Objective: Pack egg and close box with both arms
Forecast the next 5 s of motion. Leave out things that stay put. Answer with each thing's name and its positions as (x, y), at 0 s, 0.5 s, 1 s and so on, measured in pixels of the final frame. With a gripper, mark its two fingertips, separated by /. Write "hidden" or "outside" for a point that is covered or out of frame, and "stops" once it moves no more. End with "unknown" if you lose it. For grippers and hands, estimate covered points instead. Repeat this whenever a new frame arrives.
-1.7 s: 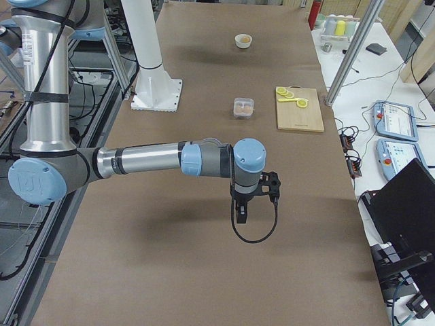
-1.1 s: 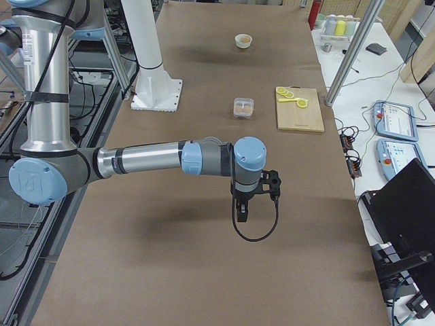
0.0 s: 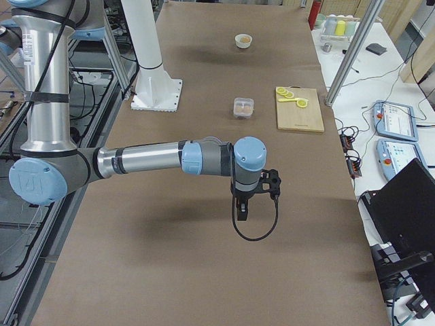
robot's left gripper: outside/(241, 2) outside/(250, 0) (253, 7)/(254, 12) (253, 23)/(254, 29) (251, 32)/(250, 37) (248, 36)/(248, 42) (247, 38)/(246, 43) (247, 39)/(246, 45) stops

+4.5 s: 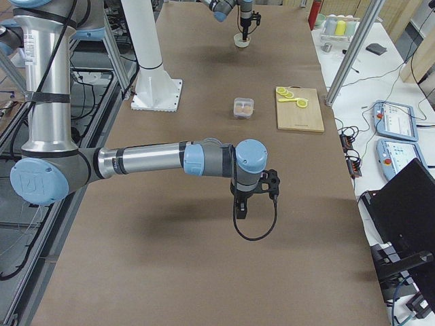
brown egg: (245, 40) (245, 40) (245, 40) (245, 40) (244, 40) (244, 39) (242, 36) (245, 33) (251, 42) (251, 60) (246, 81)
robot's left gripper: (248, 41)/(247, 47) (248, 41)/(247, 47) (248, 42)/(247, 47) (248, 43)/(247, 47) (248, 44)/(247, 47) (248, 43)/(247, 47) (245, 40)/(244, 44) (245, 36)/(244, 39) (261, 37)/(261, 39) (255, 63)/(254, 66) (247, 84)/(247, 86)
robot's right gripper: (239, 190)/(240, 214) (239, 190)/(240, 214) (239, 190)/(240, 214) (239, 190)/(240, 214) (239, 190)/(240, 214) (239, 190)/(239, 214) (239, 190)/(240, 214) (239, 190)/(240, 213) (241, 187)/(242, 211) (242, 182)/(244, 205) (243, 179)/(245, 203)

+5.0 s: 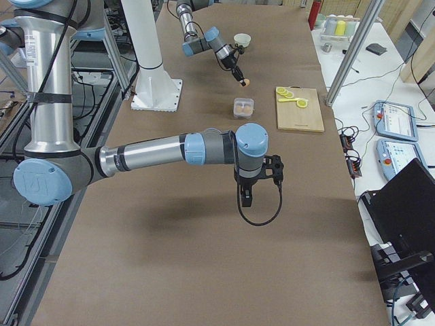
brown egg: (246, 82) (246, 88) (246, 95) (246, 98) (246, 101) (247, 104) hidden hidden hidden hidden hidden
robot's left gripper: (247, 85)/(247, 87) (246, 96)/(246, 98) (246, 100)/(246, 102) (246, 99)/(246, 103) (249, 95)/(248, 98) (261, 81)/(261, 85) (259, 53)/(262, 56) (259, 40)/(262, 43) stops
robot's right gripper: (244, 179)/(245, 203) (245, 177)/(248, 201) (247, 177)/(249, 200) (247, 176)/(249, 199) (248, 174)/(250, 197) (252, 157)/(255, 179) (251, 137)/(252, 157) (242, 125)/(242, 135) (237, 118)/(237, 118) (237, 111)/(237, 111) (241, 105)/(241, 105)

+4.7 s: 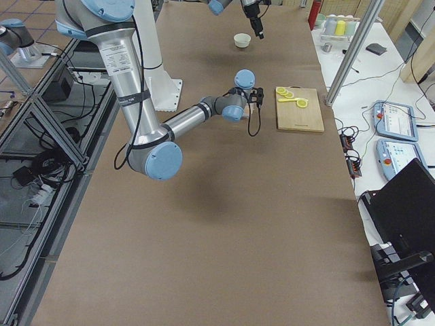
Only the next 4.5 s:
robot's left gripper: (260, 39)/(264, 42) (260, 39)/(264, 41) (261, 38)/(265, 41) (260, 34)/(263, 36) (262, 18)/(264, 23) outside/(257, 5) outside/(247, 3) stops
robot's right gripper: (238, 110)/(238, 110) (244, 100)/(244, 100) (246, 95)/(246, 95) (260, 94)/(260, 96) (279, 105)/(277, 120) (287, 147)/(290, 166) (265, 189)/(268, 212) (249, 208)/(251, 232) stops

